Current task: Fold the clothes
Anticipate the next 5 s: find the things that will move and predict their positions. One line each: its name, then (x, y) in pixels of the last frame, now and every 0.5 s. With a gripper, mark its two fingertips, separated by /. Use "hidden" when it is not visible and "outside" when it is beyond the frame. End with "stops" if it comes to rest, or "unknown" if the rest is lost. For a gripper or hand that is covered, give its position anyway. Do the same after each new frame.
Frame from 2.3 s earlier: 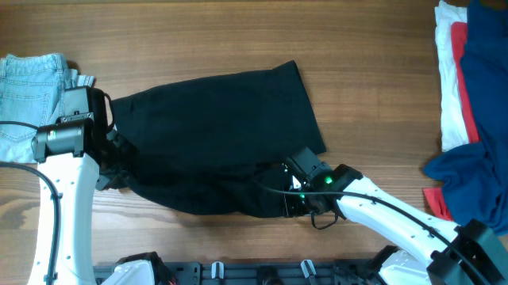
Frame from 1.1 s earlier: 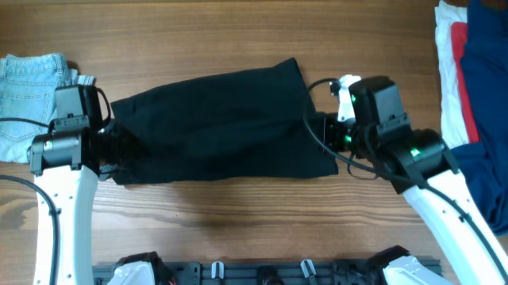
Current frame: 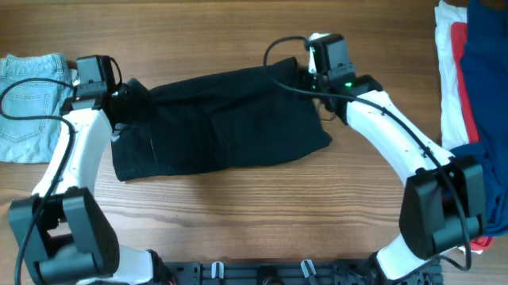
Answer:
black shorts: (220, 124) (220, 124) (251, 140) (254, 140) (254, 140) (254, 140) (255, 140) (216, 140) (206, 142) (217, 142) (231, 142)
robot's left gripper: (120, 121)/(146, 96) (141, 158)/(168, 137) (148, 160)/(175, 141) (144, 151)/(177, 133) (144, 152)/(177, 134) (141, 148)/(175, 131) (163, 152)/(176, 145) (139, 145)/(139, 145) (142, 127)/(142, 127) (167, 124)/(167, 124) (177, 120)/(177, 120)
robot's right gripper: (286, 77)/(322, 74) (298, 143)/(333, 143) (344, 182)/(345, 182) (318, 127)/(318, 127) (313, 102)/(314, 103) (340, 102)/(353, 106) (342, 114)/(357, 118) (340, 120)/(353, 123) (226, 159)/(227, 158) (184, 192)/(185, 191) (286, 151)/(293, 152)

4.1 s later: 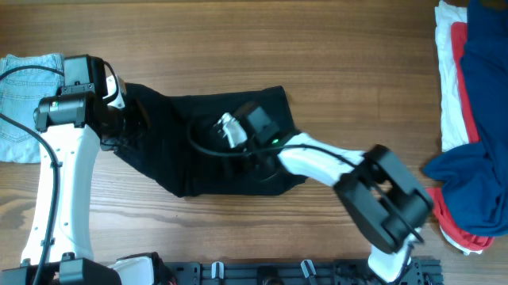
black shorts: (206, 142) (220, 142) (233, 142) (247, 142) (248, 145) (249, 144) (257, 158) (262, 168) (262, 168) (264, 165) (274, 158)
robot's left gripper: (144, 128)/(144, 127) (175, 122)/(175, 122) (179, 118)/(179, 117) (235, 123)/(237, 122) (248, 124)/(267, 121) (215, 125)/(235, 119) (208, 130)/(229, 125) (204, 159)/(225, 153) (233, 227)/(241, 227) (248, 216)/(254, 215) (238, 168)/(248, 164)
robot's right gripper: (212, 168)/(213, 167) (187, 194)/(190, 193) (301, 155)/(308, 155) (292, 167)/(299, 167) (292, 169)/(298, 169) (304, 119)/(318, 119) (284, 171)/(284, 171) (273, 168)/(274, 168) (283, 172)/(284, 172) (284, 171)/(286, 171) (283, 173)/(293, 173)

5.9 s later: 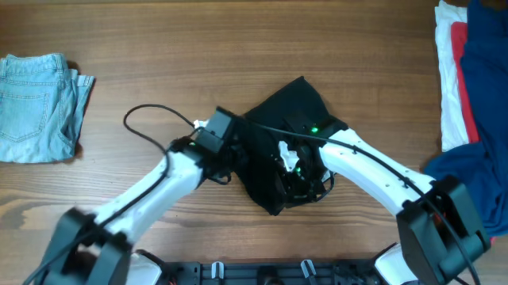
black shorts: (291, 145) (296, 148) (179, 109) (72, 86) (48, 97) (43, 105) stops
robot's left gripper: (234, 162)/(246, 156) (236, 166)/(265, 148) (167, 117)/(168, 117) (49, 86)/(54, 82) (4, 98)/(8, 94) outside/(7, 102) (192, 120)/(229, 122) (150, 141)/(195, 139) (121, 171)/(169, 169) (123, 185)/(170, 182) (123, 185)/(170, 182)
robot's right gripper: (277, 208)/(286, 208) (280, 180)/(305, 176) (281, 179)/(306, 175) (281, 179)/(307, 175) (280, 177)/(306, 174) (279, 178)/(308, 175) (320, 108)/(354, 118) (347, 145)/(386, 152) (360, 151)/(394, 165) (351, 159)/(390, 155) (341, 155)/(384, 141)

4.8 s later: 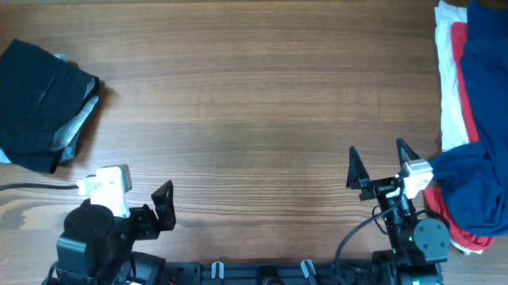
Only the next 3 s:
robot's left gripper: (123, 185)/(170, 182) (123, 185)/(170, 182) (123, 185)/(170, 182) (117, 189)/(164, 184) (118, 166)/(158, 157) (135, 150)/(177, 152) (137, 150)/(179, 153)

